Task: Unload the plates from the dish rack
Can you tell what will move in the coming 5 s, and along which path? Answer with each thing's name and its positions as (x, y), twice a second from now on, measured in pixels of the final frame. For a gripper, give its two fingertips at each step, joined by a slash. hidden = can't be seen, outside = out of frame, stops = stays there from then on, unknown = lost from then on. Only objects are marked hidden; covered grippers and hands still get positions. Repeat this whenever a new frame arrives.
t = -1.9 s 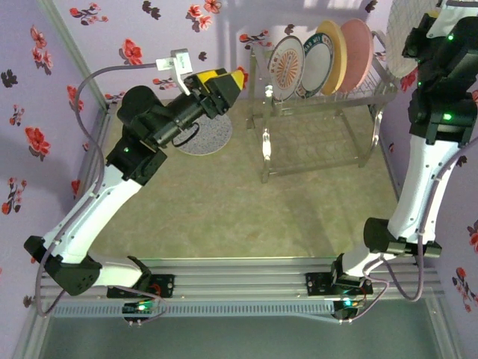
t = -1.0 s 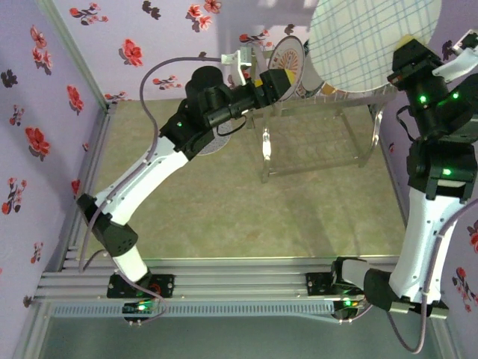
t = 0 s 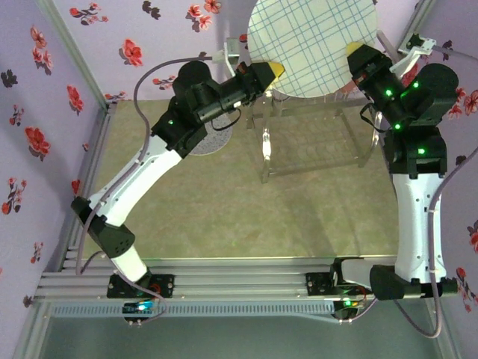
white plate with blue grid pattern: (312, 36) (270, 64) (228, 92) (195, 116) (197, 124) (198, 133) (199, 131) (199, 128) (200, 130) stops
robot's left gripper: (279, 69)/(279, 69) (228, 69)/(228, 69) (179, 113)/(179, 113) (188, 136)/(188, 136) (191, 142)/(191, 141) (190, 147)/(190, 147) (190, 146)/(190, 145) (190, 144)/(191, 140) (190, 148)/(192, 141) (187, 154)/(190, 147) (185, 154)/(189, 147)
robot's right gripper: (350, 47)/(351, 49) (317, 59)/(332, 63) (260, 98)/(281, 86) (248, 110)/(268, 95) stops

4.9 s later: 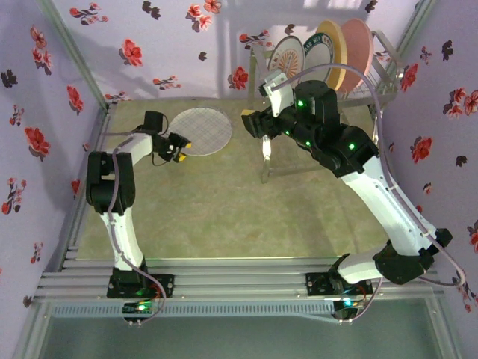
pink plate: (354, 56) (354, 56) (354, 56) (354, 56) (354, 56) (354, 56) (353, 56) (353, 50) (355, 41) (361, 33) (388, 29)
robot's left gripper: (185, 155)/(189, 147) (184, 155)/(188, 147) (176, 127)/(183, 115) (200, 93)/(209, 84) (199, 78)/(206, 72) (199, 76)/(206, 70) (201, 76)/(208, 70) (201, 76)/(208, 70) (201, 75)/(208, 70) (202, 75)/(209, 70) (212, 74)/(218, 69)
robot's right gripper: (246, 112)/(268, 96) (249, 109)/(272, 94) (339, 54)/(375, 51) (366, 44)/(397, 47) (360, 50)/(385, 51) (363, 53)/(378, 53) (369, 54)/(373, 54) (366, 52)/(369, 52) (372, 38)/(374, 37) (382, 29)/(384, 28) (402, 18)/(404, 18)

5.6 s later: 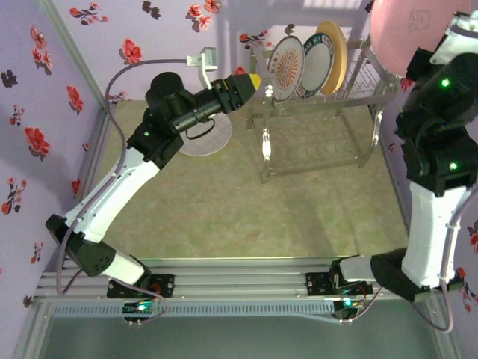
pink plate: (420, 24) (360, 59) (328, 72) (316, 76) (295, 79) (239, 123) (222, 161) (224, 184) (225, 187) stops
robot's left gripper: (249, 80)/(259, 77) (286, 95)/(300, 97) (279, 96)/(295, 98) (280, 93)/(280, 93) (261, 93)/(261, 93) (204, 128)/(204, 127) (197, 189)/(197, 189) (202, 199)/(202, 199) (204, 200)/(204, 200) (202, 202)/(207, 199) (200, 197)/(210, 190)
robot's right gripper: (459, 37)/(462, 37) (401, 76)/(403, 76) (368, 85)/(369, 86) (352, 92)/(354, 92) (330, 83)/(350, 88) (312, 87)/(335, 85) (298, 108)/(319, 103) (287, 129)/(306, 122) (285, 133)/(304, 124) (309, 113)/(334, 107) (346, 59)/(377, 60)

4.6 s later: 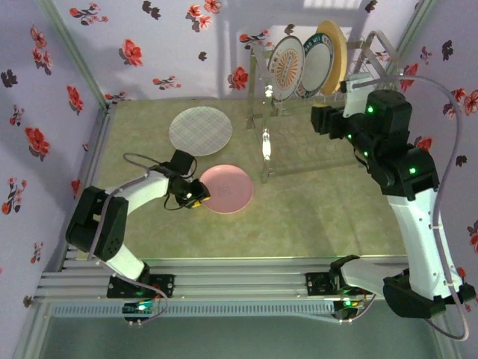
yellow plate: (330, 58) (330, 58) (330, 58) (330, 58) hidden hidden hidden (335, 43) (341, 37) (369, 28) (401, 34)
robot's left gripper: (202, 202)/(207, 198) (199, 196)/(209, 189) (194, 173)/(206, 165) (191, 129)/(204, 120) (191, 126)/(203, 117) (187, 111)/(198, 102) (187, 110)/(198, 100) (187, 88)/(195, 79) (187, 80)/(193, 72) (196, 82)/(202, 73) (223, 78)/(232, 72)
robot's right gripper: (317, 107)/(344, 101) (346, 55)/(377, 56) (340, 50)/(369, 51) (343, 52)/(366, 51) (344, 53)/(359, 50) (344, 49)/(349, 48) (345, 43)/(347, 42) (347, 33)/(350, 32) (357, 23)/(360, 22) (383, 10)/(386, 10) (442, 23)/(447, 23)

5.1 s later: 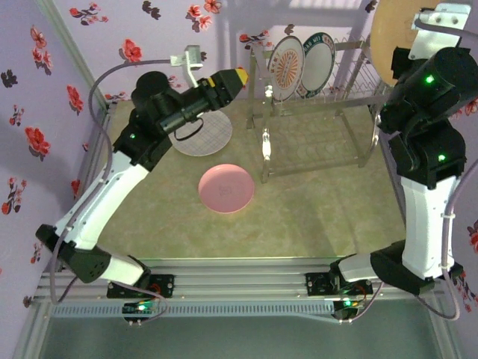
yellow plate: (408, 37) (356, 52) (311, 63) (301, 68) (276, 79) (246, 91) (234, 139) (224, 179) (226, 185) stops
robot's left gripper: (234, 78)/(245, 73) (265, 81)/(281, 79) (257, 82)/(275, 79) (264, 83)/(265, 82) (253, 84)/(253, 84) (214, 104)/(214, 103) (197, 165)/(197, 165) (200, 188)/(200, 187) (201, 193)/(202, 193) (202, 196)/(203, 196) (202, 195)/(206, 193)
robot's right gripper: (443, 33)/(448, 33) (395, 55)/(398, 55) (350, 61)/(353, 62) (336, 67)/(339, 67) (318, 69)/(336, 69) (310, 72)/(337, 69) (289, 101)/(312, 93) (272, 140)/(291, 123) stops

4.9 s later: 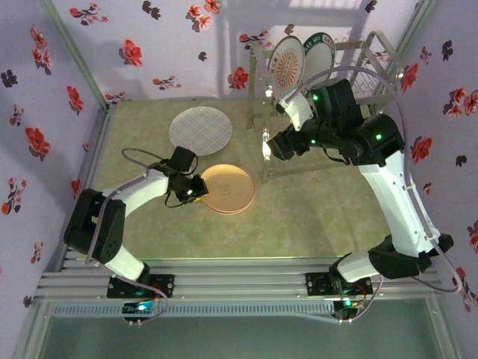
white plate with green lettered rim: (315, 65) (315, 65) (315, 65) (315, 65) (315, 65) (316, 64) (317, 60) (323, 54) (347, 48) (350, 60) (336, 67)
robot's left gripper: (202, 195)/(205, 194) (198, 193)/(210, 186) (191, 164)/(206, 154) (185, 88)/(197, 82) (191, 67)/(201, 63) (193, 67)/(204, 64) (192, 66)/(203, 63) (195, 67)/(206, 63) (226, 76)/(237, 72) (273, 80)/(284, 76) (293, 89)/(304, 84)
robot's right gripper: (271, 142)/(290, 124) (305, 100)/(336, 87) (341, 45)/(375, 48) (332, 52)/(357, 57) (328, 58)/(342, 61) (327, 61)/(332, 62) (327, 56)/(330, 56) (334, 49)/(337, 49) (363, 45)/(367, 45) (368, 65)/(372, 65) (357, 73)/(359, 73)

